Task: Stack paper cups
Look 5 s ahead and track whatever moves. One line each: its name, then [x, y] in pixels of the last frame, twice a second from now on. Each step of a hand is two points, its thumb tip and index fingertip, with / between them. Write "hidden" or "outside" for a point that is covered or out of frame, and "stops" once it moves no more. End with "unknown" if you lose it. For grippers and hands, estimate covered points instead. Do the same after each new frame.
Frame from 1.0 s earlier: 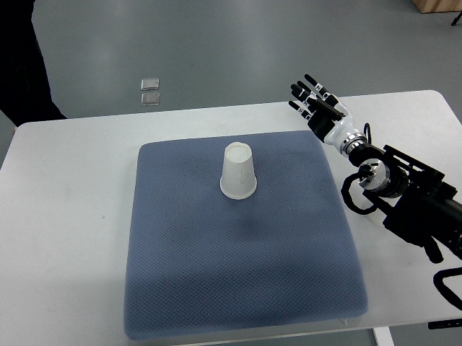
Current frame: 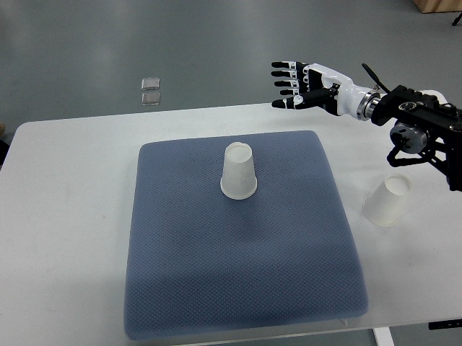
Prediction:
white paper cup: [386, 200] [386, 200] [386, 200] [386, 200] [386, 200] [386, 200] [386, 200] [386, 201] [385, 190] [391, 126] [408, 62]
black and white robot hand: [273, 105]/[272, 64] [350, 130]/[318, 97] [408, 129]/[359, 97] [415, 148]/[369, 114] [409, 174]/[371, 139] [403, 200]/[374, 163] [396, 207]/[370, 170] [394, 207]/[371, 174] [389, 189]/[375, 172] [398, 125]/[380, 108] [418, 60]/[394, 41]

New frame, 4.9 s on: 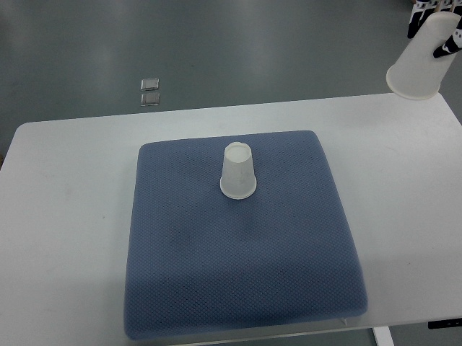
white paper cup: [424, 58] [346, 78] [267, 98] [231, 122] [227, 134] [232, 136] [239, 142] [239, 141] [240, 153] [238, 167] [238, 167]
black and white robot hand: [435, 55]/[410, 37] [353, 76]/[330, 59] [270, 97]/[249, 81] [232, 122]/[213, 106] [227, 133]/[210, 118] [232, 136]/[216, 121] [239, 143]/[222, 128] [239, 142]/[222, 128] [240, 146]/[219, 125] [232, 136]/[209, 104] [227, 33]/[239, 4]

